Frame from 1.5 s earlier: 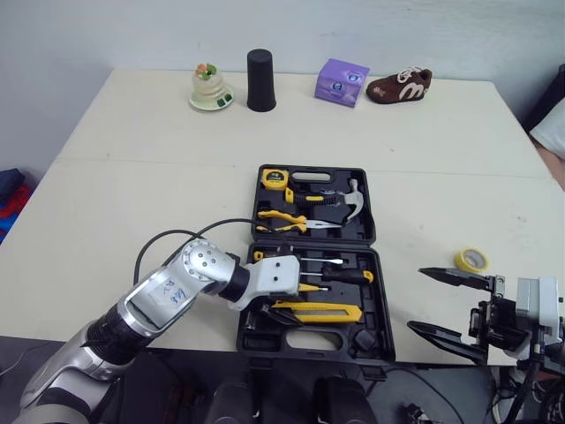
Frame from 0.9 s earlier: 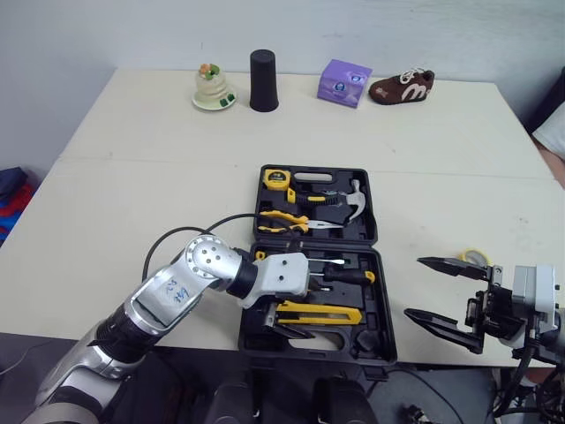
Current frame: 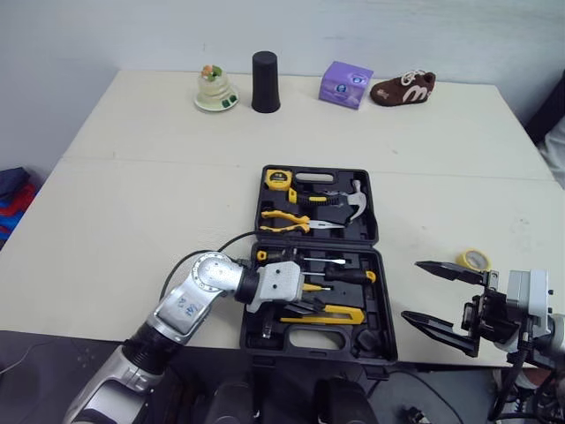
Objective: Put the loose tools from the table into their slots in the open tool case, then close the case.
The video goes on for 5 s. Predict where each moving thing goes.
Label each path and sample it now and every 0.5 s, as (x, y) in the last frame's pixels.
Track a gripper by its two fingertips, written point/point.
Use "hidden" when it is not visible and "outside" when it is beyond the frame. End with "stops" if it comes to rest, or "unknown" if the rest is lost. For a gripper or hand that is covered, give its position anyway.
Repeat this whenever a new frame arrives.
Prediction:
yellow tape roll: (470, 261) (470, 261) (470, 261) (470, 261) (470, 261) (470, 261) (470, 261) (470, 261) (470, 261) (430, 266) (390, 295)
left gripper: (323, 311)/(325, 304) (262, 288)/(252, 275) (201, 264)/(179, 246) (140, 241)/(106, 217) (161, 234)/(127, 209) (237, 234)/(214, 196) (265, 247)/(247, 203) (278, 262)/(264, 214) (291, 277)/(281, 225) (290, 292)/(284, 234) (286, 306)/(287, 247)
right gripper: (401, 314)/(414, 263) outside outside outside outside (482, 307)/(502, 272) (476, 301)/(493, 267) (468, 293)/(481, 261) (461, 284)/(469, 255) (425, 284)/(428, 259) (390, 313)/(389, 289)

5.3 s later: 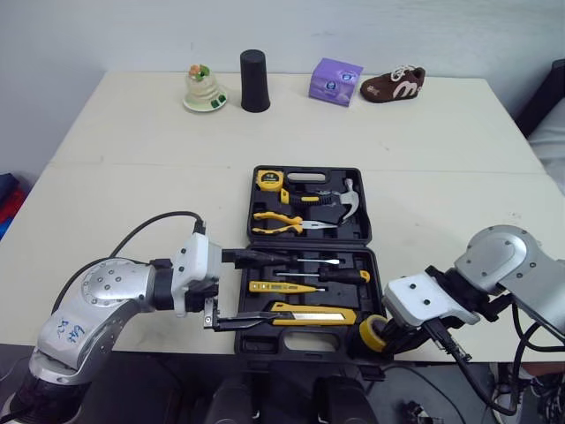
yellow tape roll: (375, 333) (372, 335) (368, 336) (366, 338) (366, 339) (367, 340) (367, 340) (367, 340) (367, 340) (361, 340) (356, 336)
left gripper: (284, 315)/(291, 260) (280, 326)/(283, 270) (276, 337)/(274, 280) (272, 346)/(267, 287) (269, 342)/(263, 285) (266, 339)/(260, 282) (258, 322)/(253, 274) (244, 285)/(240, 257) (231, 248)/(228, 240) (239, 243)/(237, 239) (247, 242)/(245, 238)
right gripper: (375, 356)/(374, 328) (383, 362)/(371, 331) (391, 369)/(368, 335) (394, 372)/(364, 338) (378, 362)/(359, 339) (361, 351)/(354, 339) (356, 333)/(356, 327) (367, 301)/(368, 295) (378, 269)/(379, 264) (371, 258)/(372, 253) (364, 252)/(365, 246)

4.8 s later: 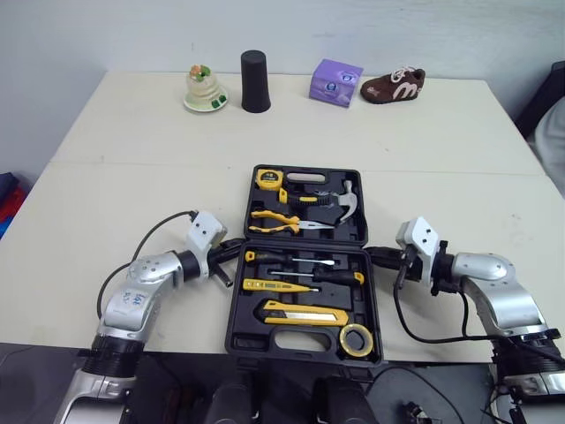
yellow tape roll: (356, 340) (356, 330) (357, 324) (357, 324) (357, 324) (357, 324) (357, 324) (353, 309) (346, 284) hidden hidden
black tool case: (305, 265) (306, 258) (306, 254) (306, 254) (306, 254) (306, 254) (306, 254) (306, 234) (305, 201) (307, 209) (311, 228)
left gripper: (248, 245)/(246, 240) (246, 239)/(244, 234) (247, 230)/(246, 225) (254, 217)/(253, 212) (260, 205)/(260, 200) (261, 207)/(261, 202) (260, 210)/(260, 205) (256, 197)/(255, 192) (251, 176)/(248, 170) (234, 184)/(231, 179) (214, 199)/(211, 195)
right gripper: (364, 254)/(365, 249) (363, 247)/(365, 242) (362, 239)/(363, 234) (359, 229)/(360, 223) (357, 219)/(357, 213) (356, 217)/(356, 211) (355, 213)/(355, 207) (355, 200)/(356, 194) (356, 184)/(359, 178) (368, 212)/(371, 207) (383, 252)/(385, 248)

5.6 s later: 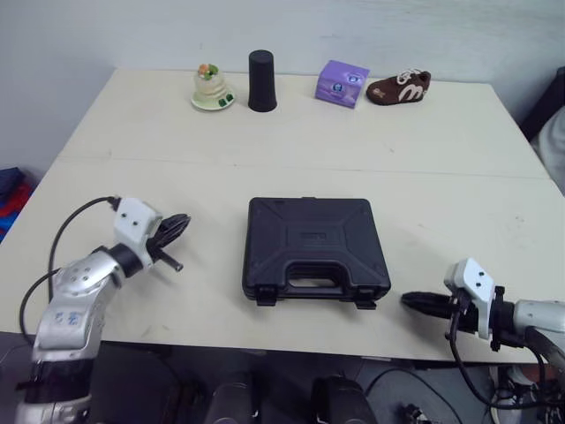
black tool case: (315, 250) (316, 250) (317, 246) (318, 235) (321, 236) (321, 238) (319, 239) (318, 240) (310, 240) stops
left gripper: (191, 218)/(187, 215) (241, 180)/(238, 177) (257, 195)/(255, 192) (260, 210)/(258, 206) (298, 193)/(295, 187) (329, 196)/(326, 190) (356, 211)/(354, 206) (377, 224)/(375, 220) (372, 224)/(370, 220) (365, 231)/(364, 226) (346, 245)/(345, 240)
right gripper: (401, 300)/(403, 296) (369, 325)/(370, 321) (362, 295)/(364, 291) (378, 255)/(380, 251) (395, 257)/(397, 253) (397, 258)/(400, 254) (390, 258)/(393, 254) (382, 257)/(385, 253) (375, 248)/(378, 243) (368, 246)/(371, 242) (352, 272)/(354, 267)

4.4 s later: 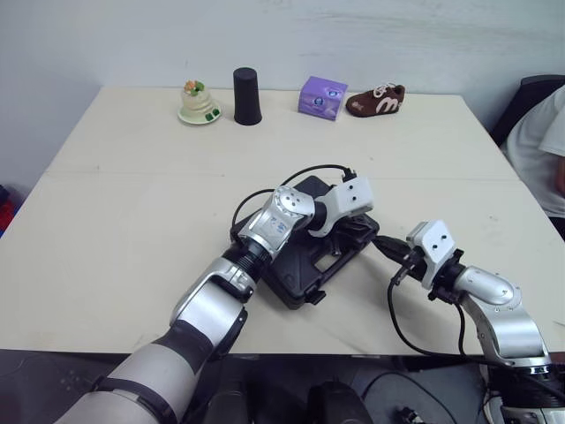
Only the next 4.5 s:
left gripper: (369, 228)/(367, 223) (350, 242)/(349, 238) (331, 257)/(331, 252) (313, 271)/(313, 266) (310, 271)/(310, 265) stops
right gripper: (372, 241)/(374, 237) (355, 267)/(358, 262) (339, 292)/(341, 287) (323, 318)/(324, 313) (316, 312)/(317, 306) (309, 305)/(310, 300) (315, 298)/(315, 292) (320, 290)/(321, 284) (325, 302)/(326, 296) (317, 299)/(317, 293)

